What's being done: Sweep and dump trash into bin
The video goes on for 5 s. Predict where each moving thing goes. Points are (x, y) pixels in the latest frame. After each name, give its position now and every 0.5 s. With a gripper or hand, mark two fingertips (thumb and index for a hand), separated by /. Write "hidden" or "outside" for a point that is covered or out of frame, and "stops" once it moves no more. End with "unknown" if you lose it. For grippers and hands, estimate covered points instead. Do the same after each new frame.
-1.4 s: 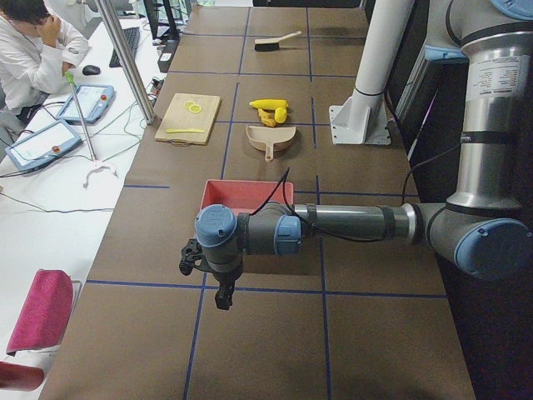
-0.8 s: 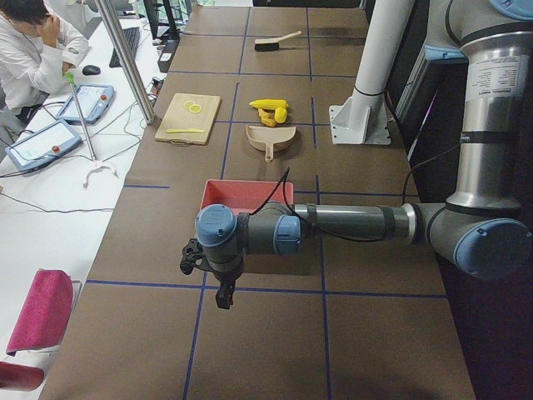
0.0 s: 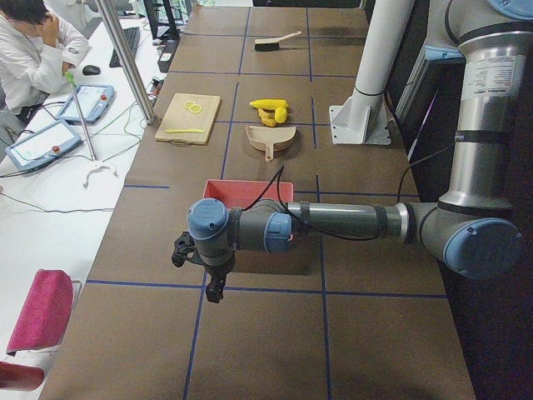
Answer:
robot's left gripper: (221, 297)/(231, 267) (205, 285)/(218, 257) (180, 236)/(201, 216) (187, 216)/(205, 196) (200, 231)/(211, 208) (202, 233)/(213, 210) (202, 232)/(212, 209) (201, 232)/(212, 209) (201, 232)/(212, 208) (197, 197)/(213, 178) (213, 145)/(232, 131)
robot's right gripper: (268, 7)/(267, 1) (267, 7)/(266, 1) (266, 6)/(264, 0) (265, 5)/outside (271, 14)/(271, 8) (281, 28)/(281, 22) (285, 39)/(284, 32) (287, 44)/(286, 37) (287, 44)/(287, 42) (285, 46)/(285, 43) (282, 45)/(281, 43)

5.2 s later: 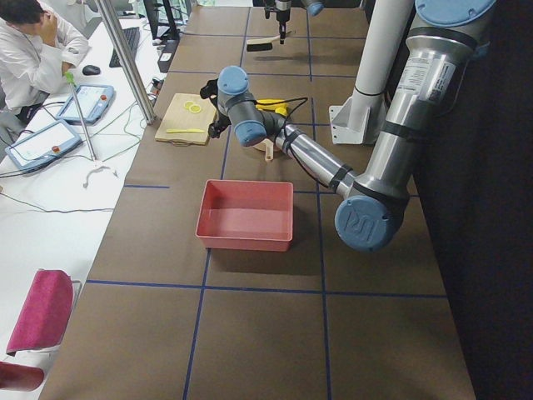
robot's left gripper: (219, 135)/(238, 122) (244, 124)/(264, 115) (248, 131)/(270, 129) (252, 146)/(273, 146) (257, 151)/(277, 151) (260, 151)/(280, 151) (261, 152)/(279, 152) (266, 151)/(273, 151) stops

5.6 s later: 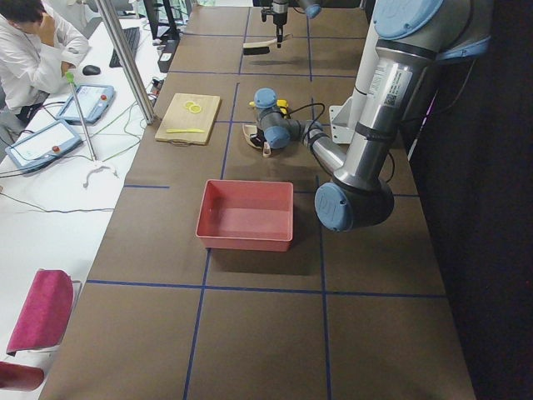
hand brush with black bristles: (261, 47) (268, 61) (274, 74) (280, 88) (282, 92) (284, 94) (283, 98) (283, 101) (282, 104) (282, 107) (282, 111)
yellow corn cob: (269, 104) (269, 104) (269, 104) (269, 104) (269, 105) (269, 106) (268, 109) (267, 111) (267, 114) (265, 118) (264, 122)
yellow-brown ginger root: hidden hidden hidden hidden hidden (261, 117) (259, 118) (256, 120) (255, 122) (255, 126) (254, 130)
seated person's raised hand: (37, 24)/(44, 13) (42, 25)/(49, 15) (46, 25)/(54, 17) (51, 26)/(59, 19) (49, 25)/(55, 18) (47, 24)/(50, 17) (46, 24)/(50, 17) (46, 24)/(50, 17) (46, 24)/(49, 17) (41, 23)/(45, 14) (37, 22)/(41, 11)
robot's right gripper: (278, 50)/(278, 48) (284, 62)/(285, 60) (294, 82)/(294, 80) (297, 92)/(298, 91) (300, 97)/(300, 95) (301, 98)/(301, 97) (300, 101)/(300, 99) (299, 106)/(299, 104) (298, 111)/(299, 109) (298, 118)/(298, 116) (298, 120)/(298, 118)

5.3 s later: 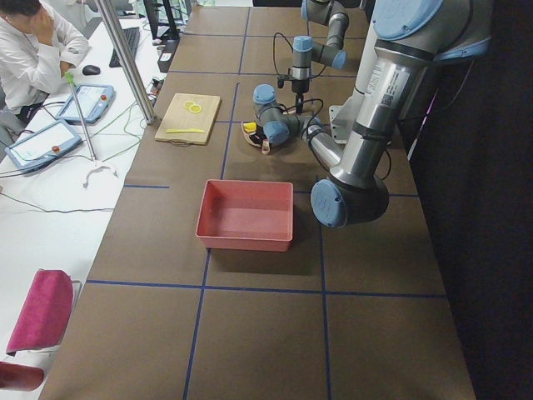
hand brush with black bristles: (281, 112) (281, 112) (281, 111) (279, 107) (276, 103) (271, 100) stops
beige dustpan: (266, 136) (266, 136) (266, 136) (266, 136) (266, 134) (265, 130) (252, 124) (239, 118) (225, 127) (211, 153) (197, 179)
yellow corn cob: (263, 125) (263, 125) (263, 125) (263, 125) (263, 122) (262, 118) (248, 112) (234, 105) (220, 113) (206, 138) (192, 162)
yellow-brown ginger root: (254, 132) (254, 132) (254, 132) (254, 132) (254, 129) (253, 126) (240, 120) (227, 115) (213, 124) (200, 150) (186, 176)
robot's left gripper: (263, 147)/(270, 147) (263, 148)/(270, 147) (263, 148)/(270, 148) (263, 148)/(270, 148) (263, 147)/(270, 147) (261, 140)/(268, 140) (250, 130)/(258, 130) (238, 128)/(246, 128) (229, 140)/(237, 139) (222, 162)/(230, 159) (209, 198)/(218, 196)
robot's right gripper: (298, 121)/(298, 119) (298, 121)/(298, 119) (297, 119)/(297, 117) (296, 112)/(296, 110) (293, 107)/(293, 104) (290, 104)/(290, 101) stops

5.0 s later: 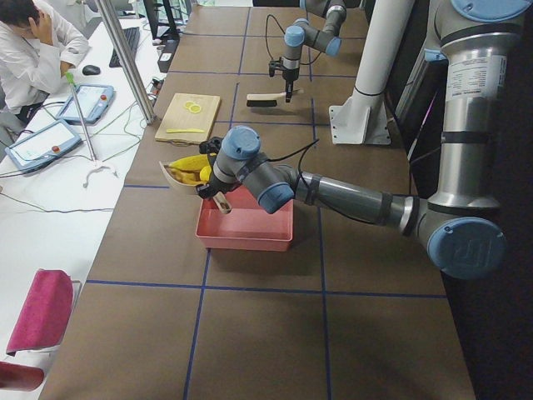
beige dustpan: (197, 179) (193, 200) (195, 210) (198, 219) (201, 222) (205, 214) (209, 206) (218, 181) (228, 153) (239, 136) (253, 135)
yellow corn cob: (192, 162) (189, 183) (206, 191) (226, 197) (238, 201) hidden hidden hidden hidden (239, 200) (239, 200)
yellow oval toy vegetable: (207, 174) (204, 195) (215, 205) (228, 213) (236, 218) stops
yellow-brown ginger root: (186, 177) (182, 196) (196, 206) (213, 215) (223, 221) stops
robot's left gripper: (209, 199)/(218, 196) (200, 226)/(211, 226) (194, 242)/(205, 245) (186, 241)/(196, 245) (183, 240)/(194, 244) (187, 240)/(198, 244) (204, 224)/(214, 225) (209, 188)/(219, 187) (224, 159)/(233, 157) (242, 148)/(250, 147) (257, 145)/(265, 145)

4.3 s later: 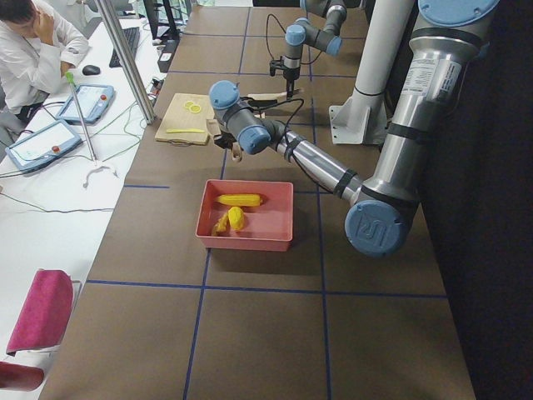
beige dustpan: (234, 136) (248, 136) (262, 135) (270, 135) stops
seated person's raised hand: (33, 24)/(39, 12) (35, 24)/(39, 12) (37, 24)/(38, 12) (42, 24)/(44, 13) (48, 24)/(55, 15) (52, 26)/(61, 18) (44, 21)/(49, 11) (37, 19)/(40, 7) (37, 20)/(39, 8) stops
robot's left gripper: (235, 150)/(244, 149) (252, 146)/(260, 146) (264, 145)/(271, 145) (268, 147)/(275, 148) (266, 148)/(277, 148) (258, 138)/(279, 139) (245, 131)/(267, 132) (218, 154)/(240, 152) (205, 203)/(226, 191) (209, 254)/(220, 229) (238, 287)/(244, 257)

